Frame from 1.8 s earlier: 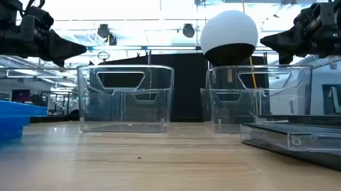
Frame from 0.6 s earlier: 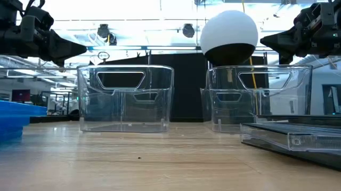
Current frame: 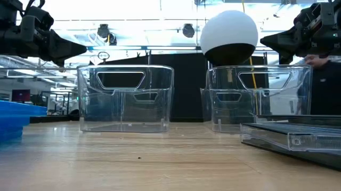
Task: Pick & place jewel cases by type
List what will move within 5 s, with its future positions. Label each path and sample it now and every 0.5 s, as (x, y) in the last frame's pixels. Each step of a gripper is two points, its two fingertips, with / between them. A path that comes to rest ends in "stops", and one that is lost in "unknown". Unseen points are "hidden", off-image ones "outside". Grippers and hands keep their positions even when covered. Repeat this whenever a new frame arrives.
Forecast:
right gripper: (260, 41)/(261, 41) (260, 41)/(261, 41) (260, 41)/(261, 41) (260, 41)/(261, 41) (260, 39)/(261, 39) (261, 31)/(262, 31) outside outside outside outside outside

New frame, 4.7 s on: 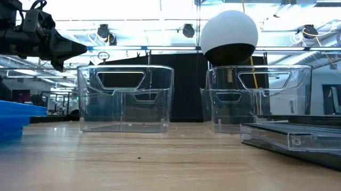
clear jewel case with black spine: (312, 121) (308, 121) (305, 121) (303, 121) (303, 121) (303, 121) (303, 121) (303, 121) (302, 120) (300, 118) (298, 115)

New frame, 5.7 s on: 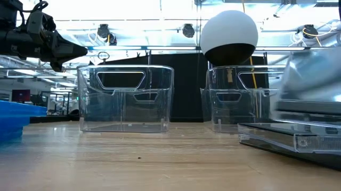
clear jewel case with black spine: (321, 86) (331, 90) (326, 90) (327, 89) (331, 80) (331, 78) (319, 63) (306, 44) (318, 50) (317, 47) (315, 44)
clear jewel case with ribbed edge: (306, 136) (306, 136) (306, 136) (306, 136) (306, 136) (306, 136) (306, 136) (305, 135) (298, 131) (293, 131) (293, 131)
left gripper: (88, 51)/(87, 51) (80, 48)/(79, 49) (91, 46)/(90, 48) (160, 27)/(158, 29) (241, 43)/(240, 45) (280, 42)/(266, 70) (296, 32)/(274, 75) (301, 26)/(282, 64) (294, 39)/(288, 45) (292, 36)/(286, 43) (289, 34)/(283, 40)

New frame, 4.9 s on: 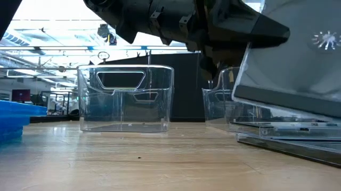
clear jewel case with black spine: (315, 45) (314, 44) (316, 36) (310, 15) (288, 6) (259, 0) (244, 17) (247, 52) (247, 77) (247, 87) (247, 96)
left gripper: (289, 34)/(283, 40) (288, 32)/(283, 39) (289, 26)/(285, 35) outside outside outside (105, 3)/(103, 5) (105, 7)/(103, 11) (105, 7)/(103, 11) (103, 5)/(101, 9) (101, 3)/(99, 7)
right gripper: outside outside outside outside outside outside (265, 12)/(268, 13) (258, 39)/(263, 42) (253, 64)/(257, 65) (256, 73)/(260, 75) (259, 81)/(263, 85)

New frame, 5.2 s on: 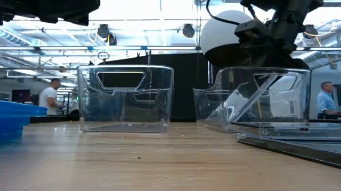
clear jewel case with black spine: (247, 100) (247, 100) (249, 126) stops
left gripper: (100, 2)/(99, 6) (100, 2)/(99, 6) (100, 2)/(99, 6) (100, 3)/(99, 7) (101, 6)/(100, 10) (81, 15)/(80, 19) outside outside outside outside (17, 73)/(15, 73)
right gripper: (260, 85)/(264, 89) (254, 80)/(267, 88) (266, 62)/(276, 74) (261, 18)/(271, 26) outside outside outside outside (23, 42)/(26, 41) (2, 39)/(3, 39) (1, 48)/(3, 48)

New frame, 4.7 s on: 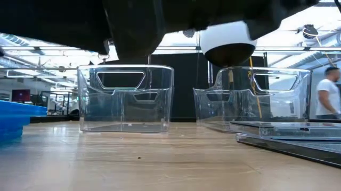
translucent blue case: (5, 109) (5, 109) (5, 109) (5, 109) (5, 109) (5, 109) (5, 108) (6, 108) (7, 108) (12, 108) (21, 109)
left gripper: (0, 54)/(0, 56) (28, 85)/(25, 84) (48, 90)/(45, 89) (8, 82)/(8, 81) outside outside outside outside outside outside outside
right gripper: (0, 21)/(0, 22) (2, 66)/(4, 65) (14, 72)/(16, 68) (29, 87)/(30, 83) (28, 89)/(39, 74) (23, 92)/(33, 70) (18, 96)/(25, 69) (17, 88)/(26, 73) (23, 60)/(43, 86) (41, 55)/(59, 96) (50, 75)/(69, 112)

